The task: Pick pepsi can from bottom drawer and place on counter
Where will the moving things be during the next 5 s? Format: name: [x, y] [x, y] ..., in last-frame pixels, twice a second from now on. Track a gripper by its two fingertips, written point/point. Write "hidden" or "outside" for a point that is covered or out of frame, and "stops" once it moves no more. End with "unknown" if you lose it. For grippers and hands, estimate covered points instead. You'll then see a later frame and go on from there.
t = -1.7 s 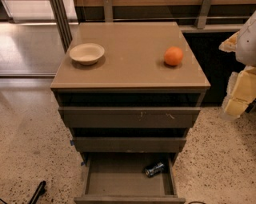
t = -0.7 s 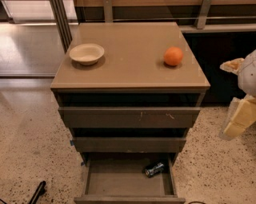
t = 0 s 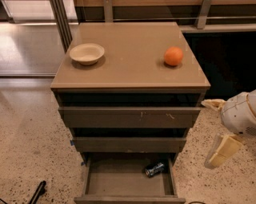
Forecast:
robot gripper with yellow fingers: [202, 103]/[209, 166] [201, 108]/[206, 172] [196, 127]/[196, 186] [191, 144]/[188, 197] [193, 140]/[190, 197] [195, 134]/[192, 194] [194, 131]/[194, 182] [189, 139]/[193, 186] [187, 146]/[192, 191] [187, 152]/[190, 196] [188, 159]/[189, 201]

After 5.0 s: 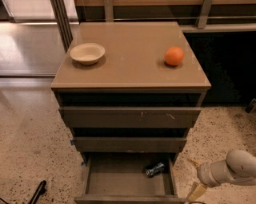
robot gripper with yellow fingers: [188, 159]/[189, 201] [185, 163]/[186, 202] [185, 166]/[183, 202] [184, 166]/[179, 202] [180, 164]/[174, 200] [173, 162]/[169, 197] [170, 162]/[168, 196] [170, 163]/[167, 197] [172, 167]/[166, 201] [168, 163]/[162, 195] [163, 159]/[158, 189]

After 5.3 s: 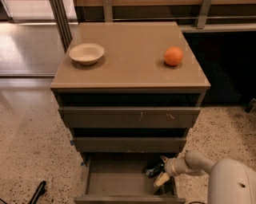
blue pepsi can: [155, 169] [155, 169] [155, 169] [155, 169] [155, 169] [156, 170] [157, 171] [158, 175] stops
grey bottom drawer: [130, 178] [130, 178] [130, 178] [130, 178] [130, 178] [130, 179] [130, 179] [130, 182] [130, 184] stops
robot gripper with yellow fingers: [160, 156]/[155, 186] [160, 156]/[154, 185] [157, 157]/[151, 186] [154, 157]/[149, 186] [155, 157]/[150, 186] [157, 158]/[151, 187] [157, 159]/[151, 185] [153, 166]/[151, 183] [152, 173]/[151, 185] stops

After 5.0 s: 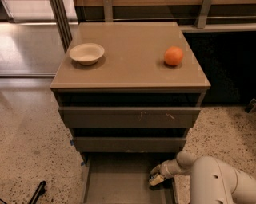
blue pepsi can: [157, 177] [153, 176] [152, 178] [154, 182] [156, 183] [153, 179] [149, 169] [145, 160] [142, 154] [140, 150] [138, 146]
robot gripper with yellow fingers: [151, 173]/[150, 184] [146, 170]/[146, 183] [146, 172]/[147, 185] [148, 176]/[150, 190] [150, 177]/[152, 192] [147, 173]/[148, 188] [143, 163]/[144, 178] [138, 153]/[140, 170] [135, 147]/[136, 165] [133, 142]/[133, 162] [130, 138]/[131, 159]

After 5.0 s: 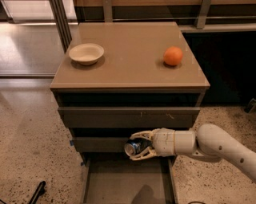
blue pepsi can: [138, 146] [135, 140] [131, 127] [125, 108] [117, 86] [111, 69] [108, 63] [112, 65] [122, 66] [132, 64] [137, 61]
robot gripper with yellow fingers: [130, 138]/[131, 159] [126, 132]/[127, 155] [121, 119]/[122, 143] [115, 101]/[116, 126] [106, 78]/[105, 103] [99, 59]/[98, 83] [97, 53]/[95, 77] [102, 55]/[98, 78] [115, 54]/[108, 77] [124, 52]/[119, 75] [128, 50]/[123, 72]

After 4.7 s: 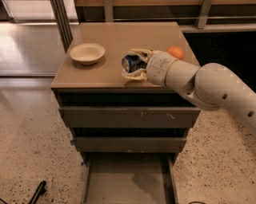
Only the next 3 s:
blue pepsi can: [136, 63] [137, 60] [138, 57] [138, 54] [137, 53] [136, 51] [133, 59]
robot gripper with yellow fingers: [128, 52]/[122, 74] [128, 50]/[124, 71] [129, 47]/[125, 67] [130, 45]/[126, 64] [131, 44]/[125, 63] [135, 35]/[126, 62] [146, 22]/[127, 75]

